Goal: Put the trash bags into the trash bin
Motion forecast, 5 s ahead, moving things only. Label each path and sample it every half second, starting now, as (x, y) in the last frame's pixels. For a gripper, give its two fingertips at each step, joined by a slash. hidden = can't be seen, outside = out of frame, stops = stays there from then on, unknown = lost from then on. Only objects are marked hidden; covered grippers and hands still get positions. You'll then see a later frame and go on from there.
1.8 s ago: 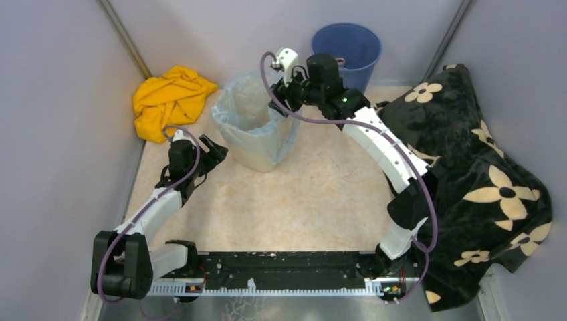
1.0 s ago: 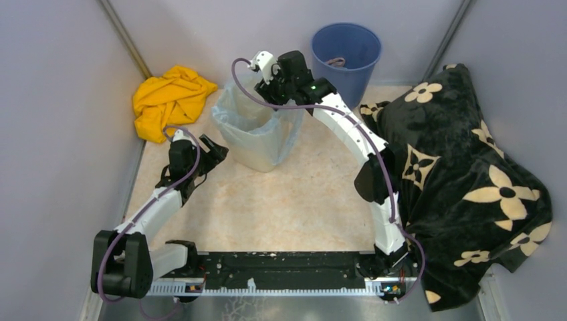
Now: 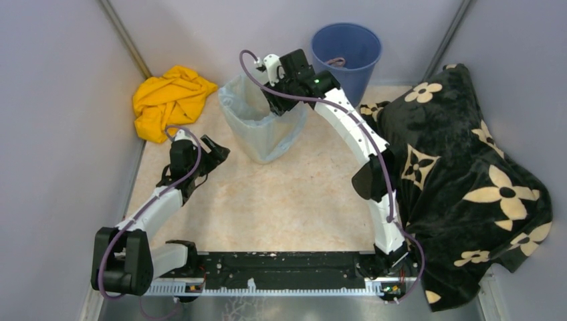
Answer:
light blue trash bag: (262, 114) (264, 112) (266, 111) (268, 110) (269, 109) (272, 106) (276, 99) (278, 97) (276, 100) stops
cream trash bin: (261, 116) (264, 115) (266, 114) (268, 113) (269, 113) (271, 111) (276, 106) stops
robot's right gripper: (272, 111)/(279, 104) (276, 128)/(285, 121) (276, 105)/(292, 95) (299, 90)/(317, 87) (303, 93)/(305, 93) (308, 96)/(308, 96) (307, 96)/(308, 96) (311, 95)/(312, 95) (308, 113)/(308, 113) (304, 117)/(304, 117) (308, 122)/(320, 123)

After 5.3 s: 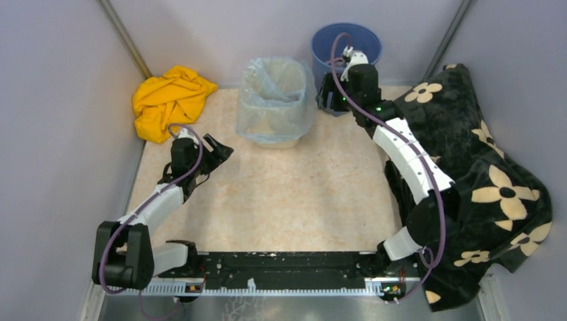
light blue trash bag: (276, 100) (276, 100) (277, 100) (278, 106) (282, 118) (287, 130) (283, 137) (280, 140) (275, 145) (270, 147) (270, 148)
cream trash bin: (276, 105) (276, 105) (276, 105) (276, 110) (280, 121) (286, 133) (283, 143) (280, 142) (274, 146) (269, 147) (269, 149)
robot's left gripper: (219, 159)/(231, 149) (212, 131)/(225, 120) (214, 127)/(228, 116) (214, 127)/(228, 116) (215, 132)/(229, 122) (220, 132)/(232, 122) (228, 134)/(234, 122) (232, 135)/(235, 124) (233, 132)/(234, 123) (235, 133)/(235, 133) (237, 144)/(237, 142)
robot's right gripper: (318, 98)/(339, 98) (301, 73)/(319, 73) (300, 93)/(317, 93) (298, 99)/(303, 99) (310, 112)/(311, 112) (316, 127)/(316, 127) (305, 115)/(305, 115) (304, 128)/(304, 128) (294, 130)/(294, 129) stops

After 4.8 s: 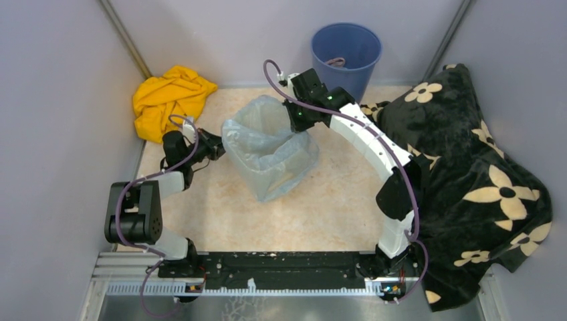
light blue trash bag: (270, 147) (269, 149) (268, 151) (268, 154) stops
cream trash bin: (269, 147) (269, 150) (268, 152) (267, 155) (267, 156) stops
robot's left gripper: (236, 140)/(236, 140) (234, 145)/(236, 140) (236, 145)/(236, 145) (236, 148)/(236, 148) (236, 153)/(236, 153) (235, 155)/(235, 155) (227, 151)/(228, 150) (222, 138)/(222, 138) (237, 130)/(237, 129) (245, 143)/(245, 143) (250, 151)/(250, 151)
robot's right gripper: (292, 129)/(292, 129) (291, 130)/(291, 130) (289, 131)/(290, 131) (288, 133)/(290, 132) (283, 112)/(302, 105) (324, 136)/(343, 134) (312, 174)/(327, 173) (303, 172)/(316, 171) (304, 174)/(312, 174) (305, 175)/(306, 175) (306, 180)/(307, 180)

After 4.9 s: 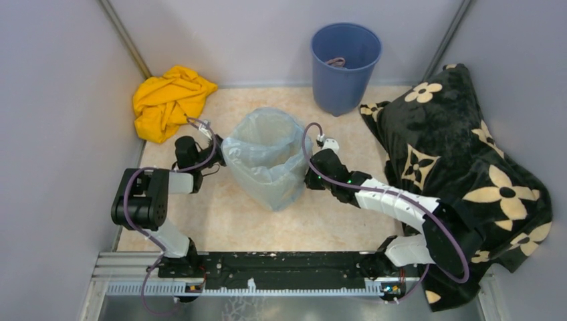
light blue trash bag: (267, 158) (268, 159) (275, 159) (278, 158) (281, 158) stops
cream trash bin: (267, 160) (270, 164) (276, 166) (280, 165) (284, 165) stops
robot's left gripper: (249, 150)/(249, 150) (253, 159)/(253, 159) (262, 166)/(262, 166) (264, 176)/(265, 176) (247, 181)/(253, 178) (226, 183)/(237, 177) (210, 166)/(222, 157) (224, 147)/(233, 140) (235, 149)/(242, 144) (241, 144)/(241, 143) (241, 144)/(242, 143)
robot's right gripper: (305, 178)/(306, 178) (307, 181)/(308, 181) (318, 169)/(319, 169) (325, 160)/(330, 161) (323, 155)/(332, 156) (322, 158)/(331, 159) (321, 158)/(330, 159) (320, 162)/(328, 163) (319, 165)/(327, 166) (319, 175)/(326, 176) (318, 184)/(328, 186)

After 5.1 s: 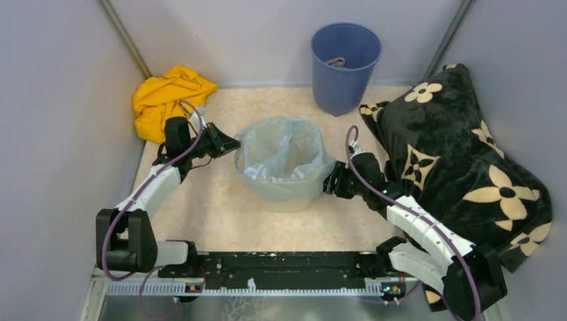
robot's left gripper: (241, 144)/(242, 143) (242, 144)/(242, 144) (243, 153)/(243, 153) (245, 167)/(245, 167) (244, 173)/(244, 173) (245, 177)/(245, 177) (256, 182)/(256, 182) (245, 174)/(253, 169) (227, 175)/(244, 165) (230, 158)/(232, 157) (222, 132)/(236, 126)
robot's right gripper: (318, 186)/(328, 189) (316, 192)/(321, 194) (316, 190)/(316, 191) (319, 191)/(320, 191) (321, 197)/(321, 197) (319, 194)/(319, 194) (318, 193)/(319, 193) (324, 194)/(334, 197) (347, 161)/(353, 162) (339, 134)/(339, 134) (284, 126)/(284, 126)

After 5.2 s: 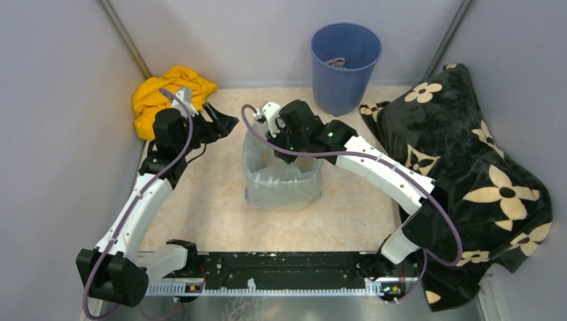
robot's left gripper: (222, 124)/(237, 119) (233, 143)/(245, 139) (238, 153)/(248, 148) stops
robot's right gripper: (277, 154)/(277, 153) (281, 173)/(281, 172) (281, 180)/(281, 180) (281, 184)/(281, 184) (281, 186)/(281, 186) (280, 187)/(280, 187) (278, 188)/(278, 188) (277, 190)/(277, 190) (280, 194)/(280, 194) (283, 195)/(283, 195) (287, 195)/(287, 195)

